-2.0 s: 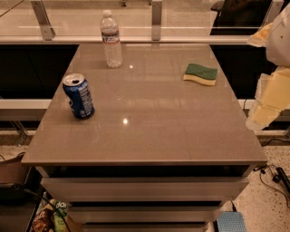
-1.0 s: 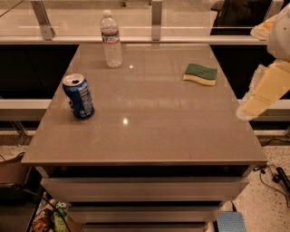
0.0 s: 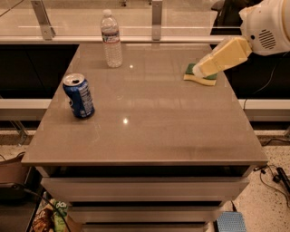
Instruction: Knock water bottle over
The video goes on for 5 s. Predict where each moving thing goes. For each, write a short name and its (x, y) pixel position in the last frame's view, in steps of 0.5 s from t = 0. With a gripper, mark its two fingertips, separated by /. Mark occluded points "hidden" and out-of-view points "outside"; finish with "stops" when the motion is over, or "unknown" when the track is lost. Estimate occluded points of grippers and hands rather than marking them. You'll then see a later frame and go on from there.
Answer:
robot gripper with yellow fingers: (195, 71)/(242, 14) (179, 63)/(224, 13) (163, 54)/(207, 12) (152, 50)/(196, 12) (142, 46)/(185, 13) (133, 43)/(173, 15) (124, 45)/(162, 20) (114, 44)/(151, 21) (105, 44)/(144, 22) (100, 43)/(139, 21) (94, 44)/(133, 23)

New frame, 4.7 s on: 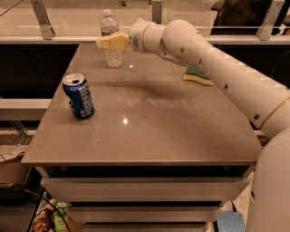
clear plastic water bottle: (111, 40) (111, 40) (110, 40) (109, 40) (108, 41) (108, 41) (108, 40) (111, 40) (116, 40) (124, 41) (130, 43)
robot gripper with yellow fingers: (98, 43)/(138, 21) (92, 45)/(131, 24) (93, 44)/(123, 27) (95, 42)/(116, 30) (98, 39)/(108, 33) (97, 39)/(108, 33) (98, 39)/(108, 32) (100, 38)/(111, 31) (104, 39)/(115, 31) (111, 39)/(122, 31) (117, 41)/(128, 33)

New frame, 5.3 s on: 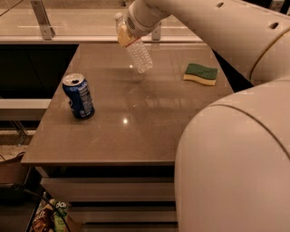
clear plastic water bottle: (134, 44) (137, 51) (137, 58) (136, 62) (135, 64) (135, 65) (134, 66) (132, 66) stops
robot gripper with yellow fingers: (121, 43)/(131, 35) (123, 50)/(135, 41) (124, 57)/(135, 48) (123, 62)/(134, 53) (122, 66)/(133, 55) (121, 69)/(131, 57) (120, 71)/(130, 58) (119, 71)/(129, 59) (119, 71)/(129, 59) (116, 74)/(130, 57) (107, 80)/(134, 51)

